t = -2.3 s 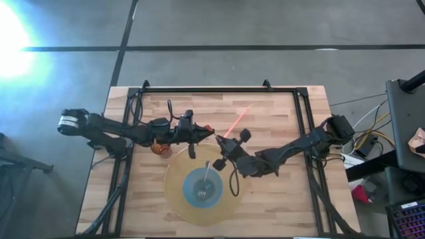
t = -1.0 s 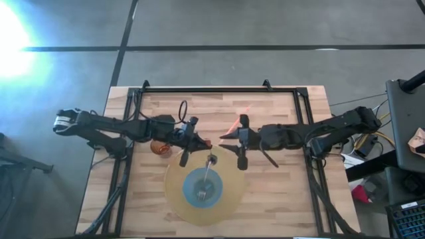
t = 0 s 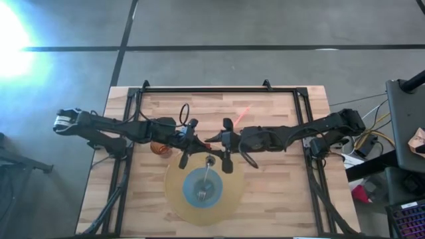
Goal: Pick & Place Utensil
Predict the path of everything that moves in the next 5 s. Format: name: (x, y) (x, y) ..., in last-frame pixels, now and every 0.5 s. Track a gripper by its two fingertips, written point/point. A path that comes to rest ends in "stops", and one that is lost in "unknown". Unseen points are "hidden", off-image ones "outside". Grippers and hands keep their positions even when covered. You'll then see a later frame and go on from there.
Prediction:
spoon with red handle: (209, 155) (209, 155) (217, 153) (228, 150) (238, 147) (241, 151) (234, 159) (223, 168) (221, 170) (217, 172) (216, 173)
robot's left gripper: (211, 149)/(211, 149) (210, 149)/(210, 150) (211, 148)/(210, 151) (209, 145)/(208, 150) (204, 144)/(203, 148) stops
robot's right gripper: (205, 150)/(205, 142) (205, 146)/(206, 146) (207, 147)/(207, 147) (218, 144)/(218, 144) (234, 136)/(234, 136) (244, 135)/(244, 135) (239, 141)/(239, 141) (225, 152)/(225, 152) (223, 154)/(223, 154) (217, 157)/(217, 157) (217, 159)/(217, 159)

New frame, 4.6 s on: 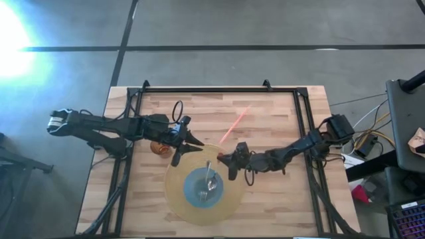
spoon with red handle: (216, 173) (216, 174) (214, 177) (213, 177) (212, 179) (211, 180) stops
robot's left gripper: (203, 145)/(203, 149) (203, 145)/(203, 149) (203, 145)/(203, 149) (203, 145)/(202, 149) (203, 145)/(202, 149) (203, 145)/(202, 149) (203, 145)/(202, 149) (203, 145)/(202, 149) (199, 135)/(199, 139) (196, 129)/(196, 133) (195, 130)/(195, 134)
robot's right gripper: (217, 157)/(217, 157) (217, 159)/(217, 159) (213, 162)/(213, 162) (214, 160)/(214, 160) (215, 159)/(215, 159) (215, 161)/(216, 159) (214, 161)/(216, 158) (226, 148)/(228, 143) (234, 128)/(236, 122) (241, 116)/(242, 108) (240, 124)/(239, 117)

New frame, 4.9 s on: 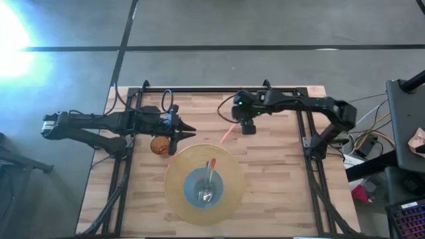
pink straw: (235, 124) (235, 124) (235, 124) (235, 124) (238, 125) (243, 125) (251, 119) (255, 114) hidden (240, 122) (234, 129)
robot's right gripper: (239, 121)/(238, 114) (239, 129)/(236, 123) (233, 130)/(231, 124) (232, 131)/(229, 125) (234, 133)/(232, 129) (234, 131)/(234, 131) (238, 123)/(238, 123) (241, 111)/(241, 111) (243, 117)/(243, 117) (235, 121)/(235, 121) (227, 129)/(227, 129)

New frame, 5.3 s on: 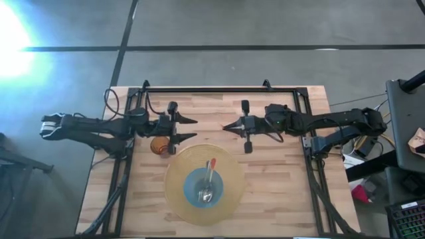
pink straw: (230, 133) (217, 136) (210, 137) (209, 136) (209, 136) (199, 127) (184, 118) (166, 121) (160, 129) (164, 136) (163, 136)
robot's left gripper: (196, 122)/(196, 133) (201, 121)/(201, 132) (200, 118)/(200, 130) (200, 125)/(200, 127) (200, 126)/(200, 126) (194, 117)/(194, 117) (177, 100)/(177, 100) (166, 101)/(166, 101) (163, 110)/(163, 110) (167, 117)/(167, 117) (166, 120)/(166, 120)
robot's right gripper: (223, 129)/(223, 129) (210, 130)/(210, 130) (201, 131)/(201, 131) (202, 131)/(202, 131) (202, 131)/(202, 131) (213, 129)/(213, 122) (234, 128)/(234, 121) (238, 134)/(238, 128) stops

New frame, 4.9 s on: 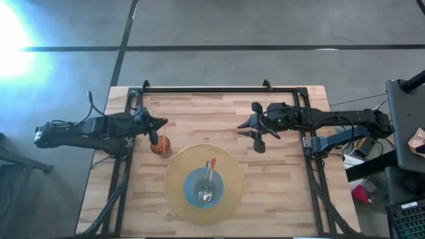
robot's left gripper: (167, 119)/(167, 119) (167, 123)/(167, 123) (166, 123)/(167, 123) (166, 123)/(168, 126) (164, 124)/(167, 128) (161, 130)/(163, 134) (155, 127)/(157, 130) (151, 123)/(151, 124) (155, 135)/(155, 135) (157, 145)/(157, 145) (160, 150)/(160, 150)
robot's right gripper: (238, 133)/(237, 129) (238, 133)/(237, 129) (237, 132)/(237, 128) (237, 132)/(237, 129) (237, 132)/(237, 128) (237, 132)/(237, 129) (237, 132)/(237, 128) (244, 128)/(244, 126) (254, 130)/(254, 129) (260, 130)/(260, 129) (261, 129)/(261, 128)

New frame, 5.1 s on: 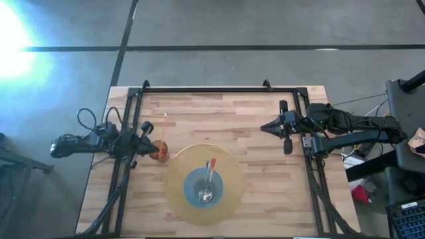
robot's right gripper: (261, 129)/(261, 128) (261, 130)/(261, 129) (263, 126)/(263, 125) (274, 122)/(274, 122) (270, 130)/(270, 130) (270, 136)/(270, 135) (267, 138)/(267, 138) stops

